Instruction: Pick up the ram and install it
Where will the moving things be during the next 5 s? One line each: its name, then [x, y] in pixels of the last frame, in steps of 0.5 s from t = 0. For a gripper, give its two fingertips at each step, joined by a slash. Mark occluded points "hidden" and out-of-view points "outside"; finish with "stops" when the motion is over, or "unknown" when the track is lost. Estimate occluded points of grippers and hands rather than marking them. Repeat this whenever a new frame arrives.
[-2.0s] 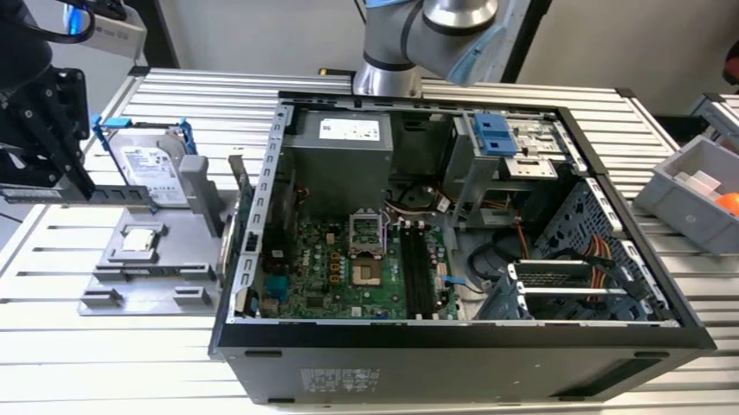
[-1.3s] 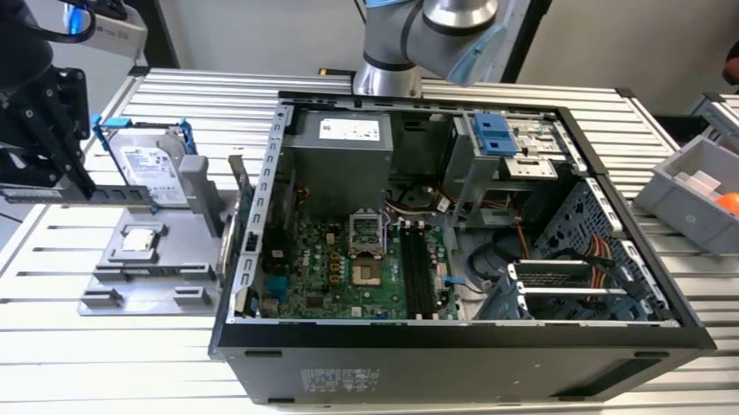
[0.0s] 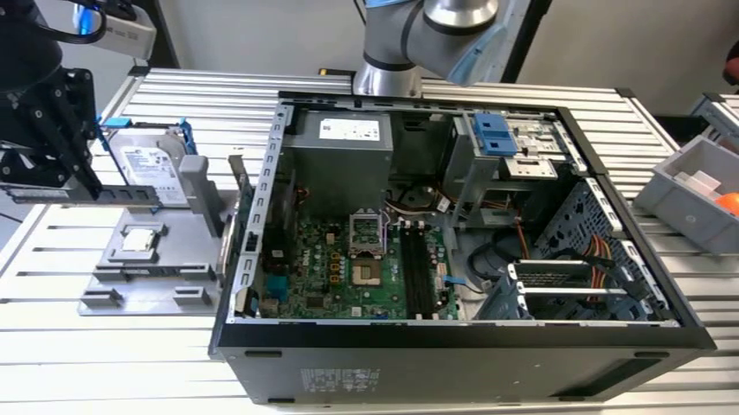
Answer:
RAM stick: [82, 195] [84, 195] [85, 195] [87, 195] [94, 195] [100, 195] [101, 195] [104, 195] [108, 195] [111, 195] [116, 195]
gripper: [88, 191]/[88, 191] [89, 191]/[89, 191] [91, 191]/[91, 191] [92, 191]/[92, 191] [94, 191]/[94, 191] [107, 191]/[107, 191] [108, 191]/[108, 191] [110, 191]/[110, 191] [114, 191]/[114, 191] [119, 192]/[119, 192] [124, 192]/[124, 192]

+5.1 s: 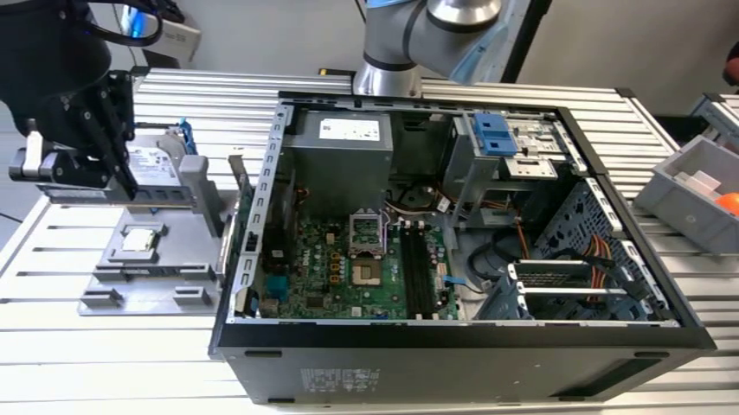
RAM stick: [117, 195] [120, 195] [122, 194] [120, 192] [119, 190] [118, 188] [127, 188] [136, 189] [146, 189] [156, 189] [167, 189]
gripper: [125, 192]/[125, 192] [129, 192]/[129, 192] [131, 192]/[131, 192] [128, 186]/[128, 186] [127, 186]/[127, 186] [128, 186]/[128, 186] [135, 186]/[135, 186] [147, 186]/[147, 186] [158, 186]/[158, 186] [168, 186]/[168, 186] [179, 187]/[179, 187]

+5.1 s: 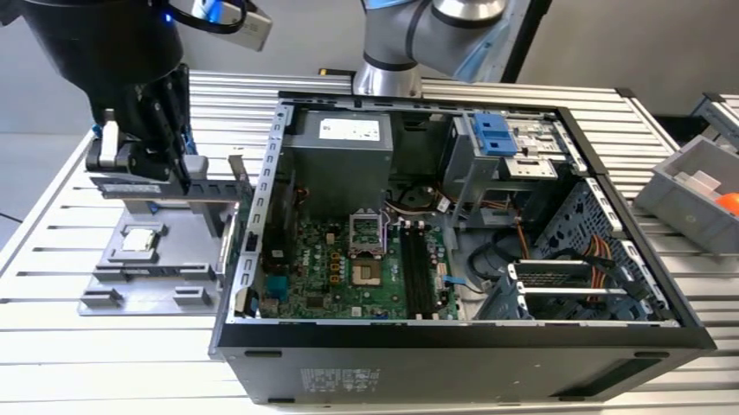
RAM stick: [169, 189] [178, 189] [189, 189] [200, 189] [209, 189] [212, 189] [213, 189] [217, 189] [225, 189] [236, 189] [247, 189]
gripper: [181, 187]/[181, 187] [191, 187]/[191, 187] [202, 187]/[202, 187] [213, 187]/[213, 187] [222, 187]/[222, 187] [223, 187]/[223, 187] [223, 187]/[223, 187] [228, 187]/[228, 187] [238, 187]/[238, 187] [249, 187]/[249, 187] [260, 187]/[260, 187]

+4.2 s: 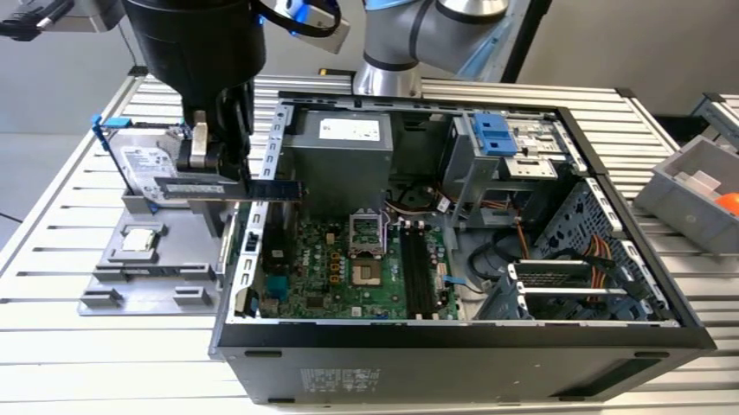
RAM stick: [229, 189] [240, 189] [252, 189] [262, 189] [271, 189] [280, 189] [290, 189] [301, 189] [311, 188] [321, 188] [333, 188]
gripper: [243, 187]/[243, 187] [253, 187]/[253, 187] [264, 187]/[264, 187] [273, 187]/[273, 187] [282, 187]/[282, 187] [291, 187]/[291, 187] [299, 187]/[299, 187] [311, 187]/[311, 187] [322, 188]/[322, 188] [333, 188]/[333, 188] [343, 188]/[343, 188]

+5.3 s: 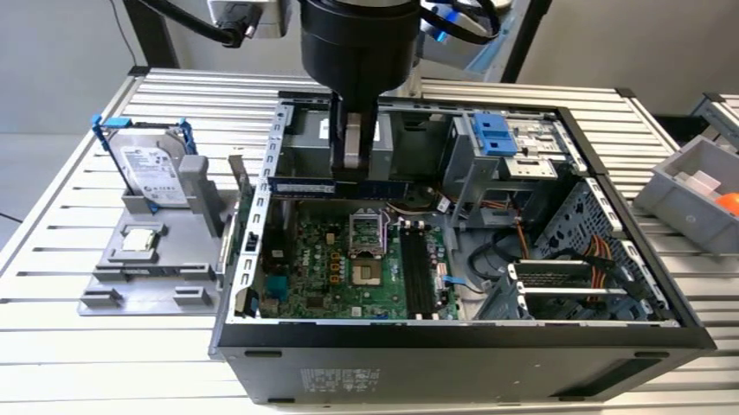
RAM stick: [339, 188] [351, 188] [363, 188] [375, 188] [387, 188] [398, 189] [410, 189] [421, 190] [431, 190] [437, 190] [442, 190]
gripper: [350, 188]/[350, 188] [361, 188]/[361, 188] [374, 189]/[374, 189] [386, 189]/[386, 189] [398, 189]/[398, 189] [409, 189]/[409, 189] [419, 189]/[419, 189] [428, 189]/[428, 189] [437, 190]/[437, 190] [444, 190]/[444, 190] [449, 190]/[449, 190]

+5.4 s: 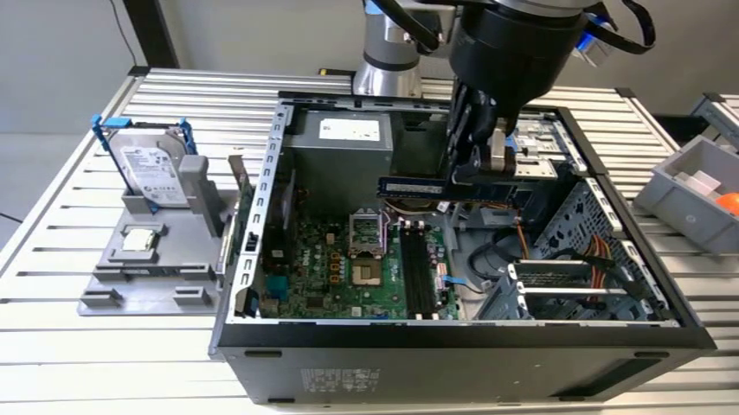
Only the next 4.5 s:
RAM stick: [446, 189] [451, 189] [457, 189] [459, 188] [460, 187] [462, 182] [464, 177] [467, 175] stops
gripper: [453, 190]/[453, 190] [458, 190]/[458, 190] [463, 190]/[463, 190] [465, 190]/[465, 190] [464, 187]/[464, 187] [466, 181]/[466, 181] [468, 176]/[468, 176] stops

